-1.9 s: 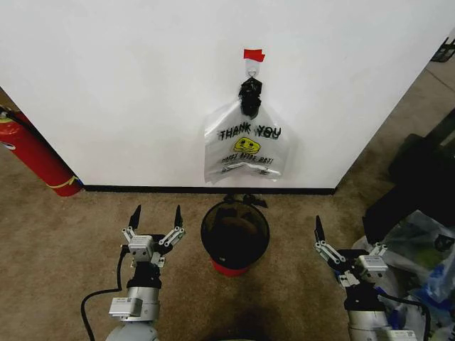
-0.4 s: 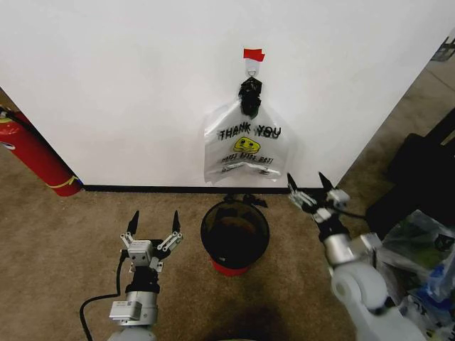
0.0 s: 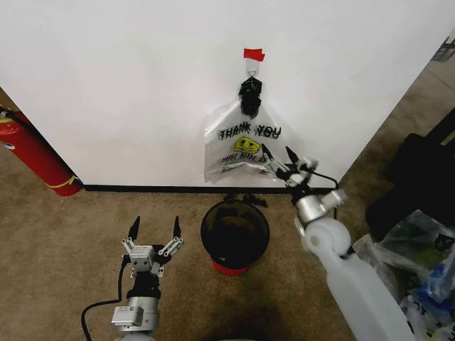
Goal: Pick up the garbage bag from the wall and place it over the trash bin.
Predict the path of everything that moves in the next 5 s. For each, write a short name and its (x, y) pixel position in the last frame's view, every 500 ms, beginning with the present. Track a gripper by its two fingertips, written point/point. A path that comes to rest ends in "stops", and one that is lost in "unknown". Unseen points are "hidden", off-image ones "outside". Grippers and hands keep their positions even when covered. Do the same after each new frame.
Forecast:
clear plastic garbage bag with blue tape: (246, 142) (246, 142) (246, 142) (246, 142) (247, 143) (250, 145) (262, 149) (273, 155) (281, 162) (283, 169) (271, 170)
robot's left gripper: (141, 218)/(176, 217) (138, 218)/(174, 217) (135, 218)/(172, 216) (135, 217)/(172, 215) (136, 218)/(173, 217) (140, 218)/(176, 217) (141, 217)/(178, 217) (143, 217)/(179, 216) (143, 217)/(179, 217) (146, 219)/(182, 219) (150, 217)/(186, 218)
robot's right gripper: (287, 148)/(267, 146) (262, 122)/(243, 119) (252, 110)/(241, 106) (252, 107)/(251, 107) (257, 120)/(257, 120) (264, 155)/(264, 155) (274, 182)/(274, 182) (288, 208)/(288, 208) (304, 242)/(304, 242) (311, 260)/(311, 260) (305, 242)/(305, 242)

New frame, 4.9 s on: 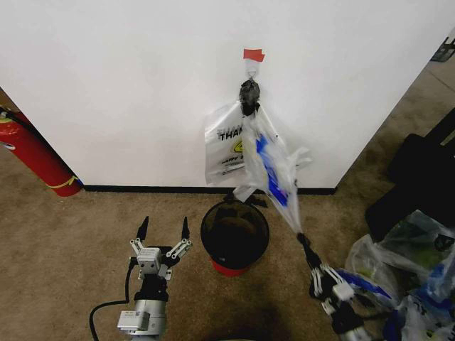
clear plastic garbage bag with blue tape: (272, 170) (268, 166) (266, 162) (267, 162) (268, 162) (269, 162) (269, 162) (270, 162) (271, 162) (265, 160) (258, 160)
robot's left gripper: (148, 218)/(184, 218) (175, 198)/(209, 202) (236, 173)/(263, 180) (261, 170)/(284, 173) (264, 170)/(273, 171) (266, 169)/(269, 169) (269, 172)/(269, 172) (265, 168)/(279, 170) (273, 171)/(276, 172) (268, 163)/(268, 163) (248, 160)/(248, 160)
robot's right gripper: (309, 254)/(308, 254) (305, 212)/(305, 212) (308, 208)/(308, 208) (313, 209)/(313, 209) (315, 207)/(315, 207) (316, 206)/(315, 206) (316, 204)/(316, 204) (319, 206)/(319, 206) (321, 205)/(321, 205) (322, 204)/(322, 204) (327, 198)/(317, 202)

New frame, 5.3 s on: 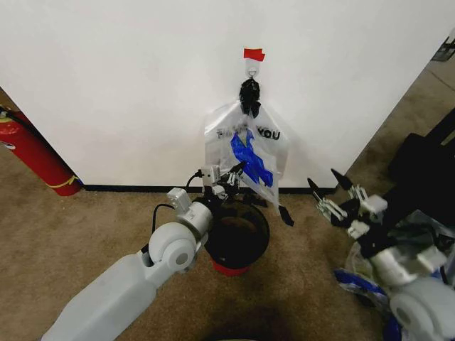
clear plastic garbage bag with blue tape: (253, 164) (255, 167) (254, 167) (255, 167) (255, 167) (249, 175) (243, 191) (244, 192) (246, 187) (247, 189) (242, 202)
robot's left gripper: (243, 163)/(244, 163) (257, 167)/(257, 167) (256, 168)/(256, 168) (256, 167)/(257, 167) (240, 166)/(240, 166) (213, 184)/(213, 184) (204, 191)/(204, 191) (189, 185)/(189, 185) (193, 170)/(193, 170) (201, 171)/(201, 171) (201, 185)/(201, 185)
robot's right gripper: (332, 175)/(313, 183) (310, 153)/(286, 173) (282, 154)/(267, 168) (269, 161)/(266, 164) (282, 160)/(282, 161) (286, 177)/(286, 177) (286, 197)/(286, 197) (300, 164)/(300, 164) (309, 143)/(309, 143) (300, 154)/(300, 154) (292, 172)/(292, 172)

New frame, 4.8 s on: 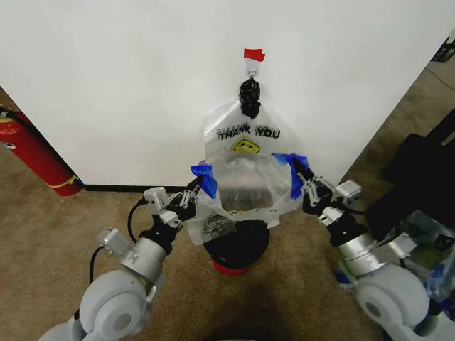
clear plastic garbage bag with blue tape: (245, 198) (238, 207) (230, 210) (231, 216) (231, 223) (229, 233) (230, 239) (234, 235) stops
robot's left gripper: (201, 176)/(201, 176) (197, 197)/(197, 197) (185, 199)/(185, 199) (187, 212)/(187, 211) (185, 232)/(185, 232) (182, 246)/(182, 246) (184, 256)/(184, 256) (191, 250)/(191, 250) stops
robot's right gripper: (297, 161)/(297, 161) (277, 191)/(277, 191) (259, 201)/(259, 201) (269, 214)/(269, 214) (271, 233)/(271, 233) (272, 244)/(272, 244) (273, 246)/(273, 246) (276, 241)/(276, 241) (278, 233)/(278, 233) (274, 230)/(273, 230) (277, 234)/(276, 234)

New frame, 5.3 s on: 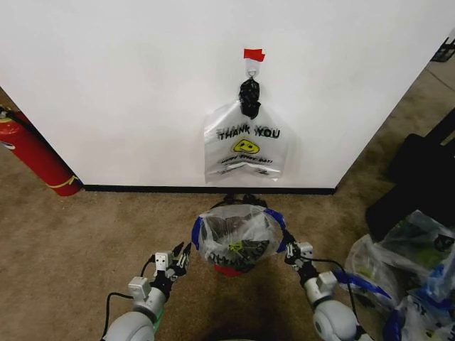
clear plastic garbage bag with blue tape: (238, 237) (239, 237) (239, 237) (239, 237) (239, 237) (239, 237) (237, 233) (235, 228) (215, 227) (215, 227) (220, 231)
black mesh trash bin with red base: (235, 237) (235, 237) (235, 237) (235, 237) (235, 237) (235, 237) (233, 232) (231, 226) (213, 226) (213, 228) (217, 231)
robot's left gripper: (184, 244)/(191, 244) (166, 250)/(188, 250) (172, 207)/(199, 213) (210, 190)/(230, 202) (217, 183)/(233, 197) (223, 191)/(233, 201) (226, 205)/(227, 206) (221, 196)/(222, 196) (187, 201)/(187, 201) (185, 215)/(185, 215) (189, 221)/(190, 220)
robot's right gripper: (285, 233)/(285, 233) (304, 228)/(290, 231) (330, 221)/(301, 227) (350, 240)/(317, 242) (350, 242)/(316, 245) (350, 241)/(315, 243) (353, 239)/(318, 241) (352, 236)/(317, 238) (343, 229)/(311, 228) (338, 224)/(307, 221) (333, 226)/(303, 224)

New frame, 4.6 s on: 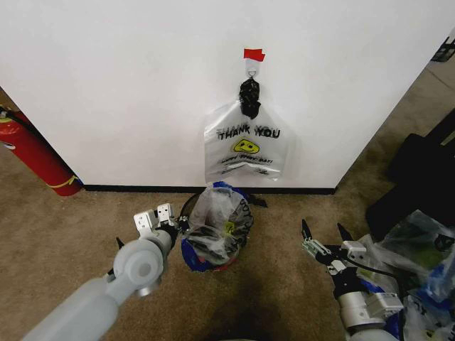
clear plastic garbage bag with blue tape: (217, 227) (220, 232) (216, 235) (216, 235) (216, 235) (216, 235) (214, 239) (215, 234) (219, 227) (223, 227) (226, 227)
robot's left gripper: (186, 215)/(187, 215) (190, 222)/(191, 222) (178, 209)/(192, 207) (188, 185)/(217, 191) (188, 185)/(216, 191) (188, 186)/(217, 192) (188, 187)/(216, 193) (189, 193)/(217, 198) (199, 190)/(227, 206) (216, 213)/(236, 234) (209, 211)/(226, 228)
robot's right gripper: (337, 224)/(307, 222) (333, 225)/(303, 223) (322, 219)/(294, 218) (286, 229)/(260, 227) (263, 234)/(238, 229) (252, 238)/(235, 232) (244, 235)/(241, 234) (240, 232)/(240, 232) (251, 224)/(251, 224) (257, 224)/(256, 224) (255, 223)/(255, 223)

